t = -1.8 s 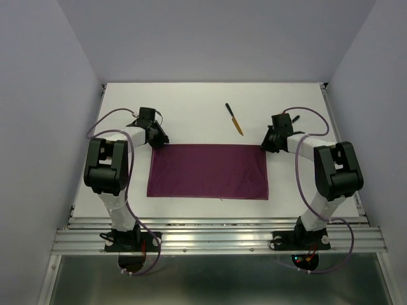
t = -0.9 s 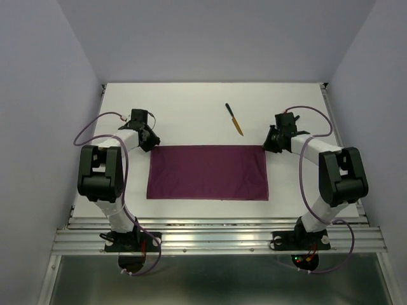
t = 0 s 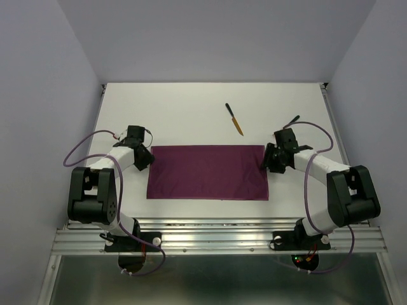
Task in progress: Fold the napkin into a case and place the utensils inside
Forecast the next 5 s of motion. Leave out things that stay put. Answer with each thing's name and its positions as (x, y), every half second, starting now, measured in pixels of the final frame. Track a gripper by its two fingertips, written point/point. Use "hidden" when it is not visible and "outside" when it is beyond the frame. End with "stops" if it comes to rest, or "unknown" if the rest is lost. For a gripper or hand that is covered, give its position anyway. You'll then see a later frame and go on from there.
purple cloth napkin: (208, 172) (208, 172) (208, 171) (212, 169) (212, 166) (205, 166) (197, 166) (194, 166) stops
robot's left gripper: (146, 166)/(150, 162) (149, 164)/(153, 160) (149, 162)/(153, 159) (153, 161)/(157, 158) (162, 159)/(166, 156) stops
robot's right gripper: (259, 168)/(267, 170) (259, 168)/(263, 169) (262, 166)/(262, 166) (264, 161)/(264, 161) (258, 152)/(258, 152) (221, 150)/(221, 150) (193, 150)/(193, 150) (182, 153)/(182, 153) (175, 157)/(175, 157) (173, 158)/(173, 158) (169, 157)/(169, 157)

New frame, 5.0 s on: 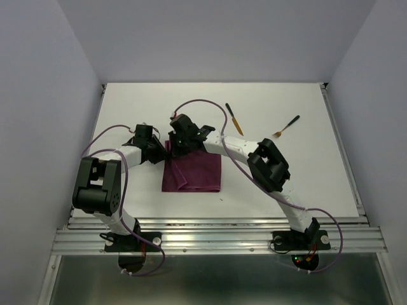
robot's left gripper: (165, 158)/(168, 155) (164, 158)/(168, 155) (159, 157)/(159, 157) (165, 161)/(165, 161) (166, 160)/(166, 160) (167, 160)/(167, 160) (167, 160)/(167, 160) (167, 160)/(167, 160) (159, 161)/(159, 161) (168, 149)/(168, 149) (172, 154)/(172, 154)
robot's right gripper: (169, 157)/(169, 157) (169, 160)/(169, 160) (173, 163)/(173, 163) (173, 161)/(173, 161) (172, 161)/(172, 161) (171, 160)/(171, 160) (168, 159)/(168, 159) (163, 157)/(172, 155) (203, 150)/(212, 150) (215, 160)/(217, 160) (216, 145)/(218, 145)

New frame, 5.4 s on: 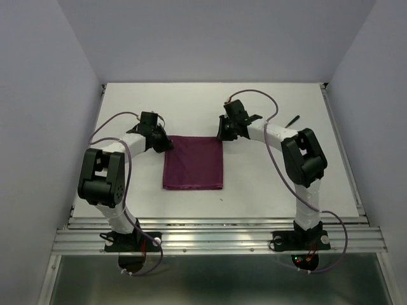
purple cloth napkin: (194, 163) (194, 163) (194, 163) (194, 163) (195, 163) (200, 164) (201, 165) (201, 164) (200, 161) (202, 163) (205, 165)
robot's left gripper: (173, 147)/(173, 147) (173, 134)/(173, 134) (169, 129)/(169, 129) (168, 140)/(168, 140) (169, 142)/(169, 142) (179, 146)/(179, 146) (179, 142)/(179, 142) (177, 142)/(177, 142) (172, 139)/(172, 139) (173, 139)/(173, 139) (172, 148)/(172, 148)
robot's right gripper: (216, 139)/(217, 139) (215, 168)/(217, 168) (219, 171)/(221, 171) (219, 182)/(221, 182) (222, 179)/(224, 179) (229, 168)/(232, 168) (226, 188)/(226, 188) (227, 182)/(227, 182) (224, 144)/(224, 144) (223, 138)/(223, 138) (224, 139)/(224, 139)

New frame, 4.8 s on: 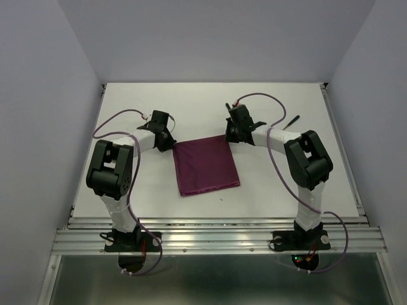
robot's left gripper: (172, 147)/(172, 147) (170, 148)/(170, 148) (162, 133)/(162, 133) (150, 135)/(150, 135) (151, 138)/(151, 138) (151, 139)/(151, 139) (152, 140)/(152, 140) (152, 140)/(152, 140) (152, 140)/(152, 140) (152, 141)/(152, 141) (152, 144)/(152, 144)
robot's right gripper: (226, 138)/(226, 138) (224, 138)/(224, 138) (206, 152)/(207, 151) (186, 195)/(189, 193) (183, 191)/(186, 189) (185, 194)/(188, 192) (186, 192)/(187, 192) (186, 191)/(187, 190) (187, 187)/(187, 187) (199, 161)/(199, 161) (219, 144)/(219, 144)

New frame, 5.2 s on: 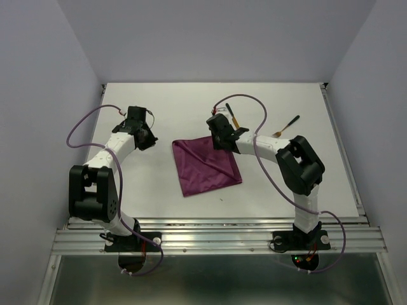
robot's left gripper: (153, 144)/(153, 144) (154, 144)/(154, 144) (164, 142)/(164, 142) (164, 134)/(164, 134) (157, 133)/(157, 133) (157, 136)/(157, 136) stops
robot's right gripper: (218, 142)/(218, 142) (213, 139)/(213, 139) (205, 143)/(205, 143) (188, 155)/(188, 155) (179, 167)/(179, 167) (178, 175)/(178, 175) (177, 177)/(177, 177) (180, 171)/(180, 171) (194, 157)/(194, 157) (206, 143)/(206, 143) (210, 142)/(210, 142)

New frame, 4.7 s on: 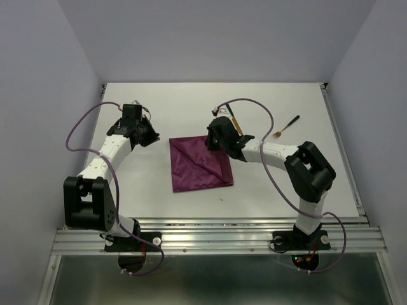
robot's left gripper: (158, 138)/(158, 138) (159, 138)/(159, 138) (160, 140)/(160, 140) (161, 140)/(161, 140) (164, 140)/(164, 140) (178, 140)/(178, 140) (179, 140)/(179, 140) (179, 140)/(179, 140) (176, 137)/(176, 137) (175, 141)/(175, 141) (172, 132)/(172, 132)
robot's right gripper: (206, 142)/(206, 142) (212, 141)/(212, 141) (213, 140)/(213, 140) (213, 140)/(213, 140) (214, 140)/(219, 140) (223, 146)/(227, 146) (221, 169)/(225, 169) (223, 170)/(226, 170) (221, 172)/(222, 172) (224, 176)/(225, 176) (220, 166)/(221, 166)

